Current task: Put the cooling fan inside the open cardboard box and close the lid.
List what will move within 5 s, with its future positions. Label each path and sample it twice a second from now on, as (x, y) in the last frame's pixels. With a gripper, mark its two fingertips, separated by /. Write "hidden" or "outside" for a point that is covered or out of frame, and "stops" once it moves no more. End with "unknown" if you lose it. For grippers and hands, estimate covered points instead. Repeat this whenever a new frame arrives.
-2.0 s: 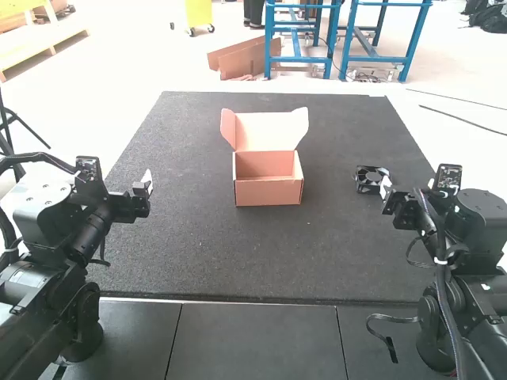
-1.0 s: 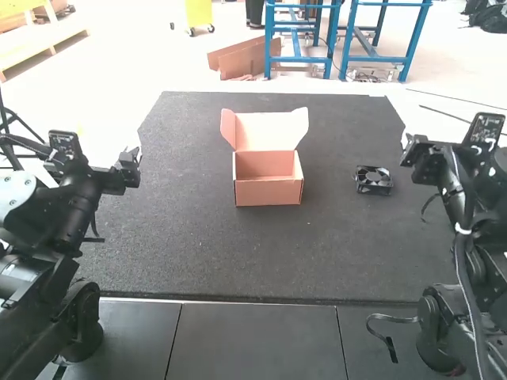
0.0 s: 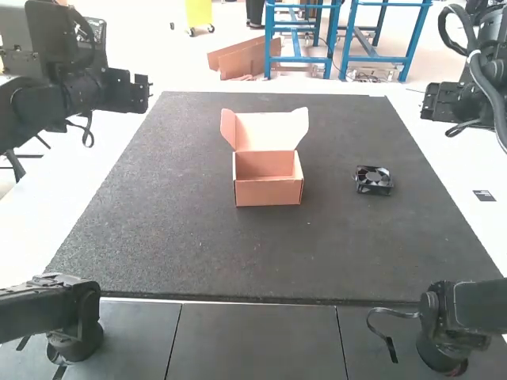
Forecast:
black cooling fan: (373, 180) (373, 180) (373, 180) (373, 180) (373, 180) (373, 180) (379, 181) (364, 139) (312, 104) (270, 116) (267, 148)
robot's left gripper: (103, 83)/(151, 87) (105, 103)/(151, 108) (103, 121)/(147, 124) (109, 125)/(152, 127) (111, 128)/(153, 129) (111, 128)/(153, 129) (111, 129)/(153, 131) (113, 127)/(155, 128) (115, 132)/(156, 133) (124, 133)/(164, 135) (130, 130)/(170, 132)
robot's right gripper: (429, 112)/(475, 115) (426, 134)/(466, 141) (411, 158)/(446, 161) (395, 166)/(427, 167) (388, 172)/(419, 174) (387, 181)/(415, 183) (396, 179)/(396, 179) (397, 121)/(397, 121) (327, 100)/(327, 100) (290, 111)/(290, 111) (284, 145)/(284, 145)

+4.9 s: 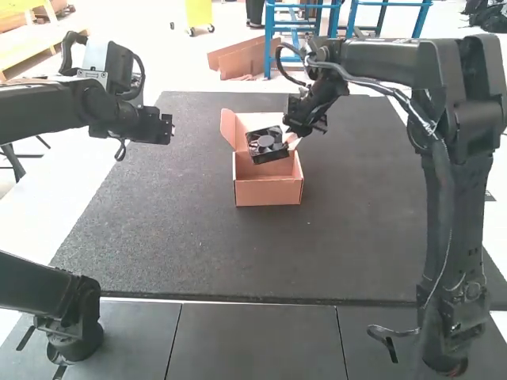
black cooling fan: (267, 145) (268, 160) (270, 175) stops
robot's left gripper: (130, 131)/(170, 132) (133, 126)/(173, 128) (150, 124)/(187, 126) (173, 118)/(207, 119) (184, 119)/(216, 119) (187, 117)/(219, 117) (201, 119)/(233, 121) (201, 122)/(232, 123) (201, 122)/(232, 123) (204, 125)/(236, 128) (204, 129)/(236, 133)
robot's right gripper: (285, 140)/(285, 140) (285, 164)/(285, 164) (273, 133)/(299, 145) (310, 87)/(336, 92) (302, 102)/(327, 106) (300, 102)/(317, 106) (303, 109)/(309, 111) (305, 113)/(306, 113) (302, 117)/(302, 117) (292, 128)/(292, 128) (293, 132)/(293, 132)

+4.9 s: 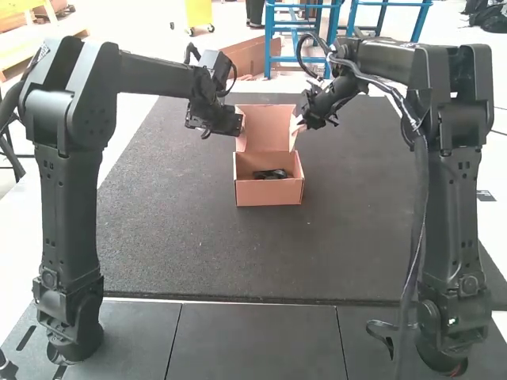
cardboard box with hinged lid: (269, 156) (269, 156) (269, 161) (269, 166) (269, 166) (269, 166) (269, 168) (269, 172) (269, 175) (269, 178) (269, 180)
robot's left gripper: (204, 129)/(236, 132) (205, 129)/(238, 133) (201, 140)/(235, 144) (198, 150)/(232, 156) (190, 143)/(224, 151) (185, 99)/(221, 108) (209, 98)/(243, 108) (215, 134)/(247, 145) (227, 160)/(258, 172) (228, 109)/(263, 115) (215, 58)/(254, 60)
robot's right gripper: (293, 131)/(293, 131) (299, 135)/(299, 135) (294, 153)/(294, 153) (304, 169)/(304, 169) (289, 162)/(317, 165) (305, 124)/(334, 128) (341, 118)/(374, 116) (346, 117)/(379, 116) (346, 120)/(378, 120) (343, 122)/(375, 124) (351, 80)/(386, 80)

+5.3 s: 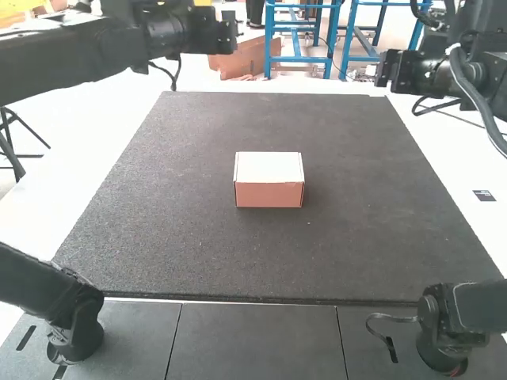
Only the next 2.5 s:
robot's left gripper: (200, 28)/(242, 27) (138, 55)/(183, 52) (98, 95)/(143, 95) (122, 135)/(165, 140) (120, 171)/(162, 173) (100, 178)/(144, 176)
robot's right gripper: (369, 72)/(408, 73) (400, 89)/(446, 90) (427, 97)/(482, 97) (408, 137)/(458, 136) (395, 172)/(440, 171) (391, 183)/(434, 184)

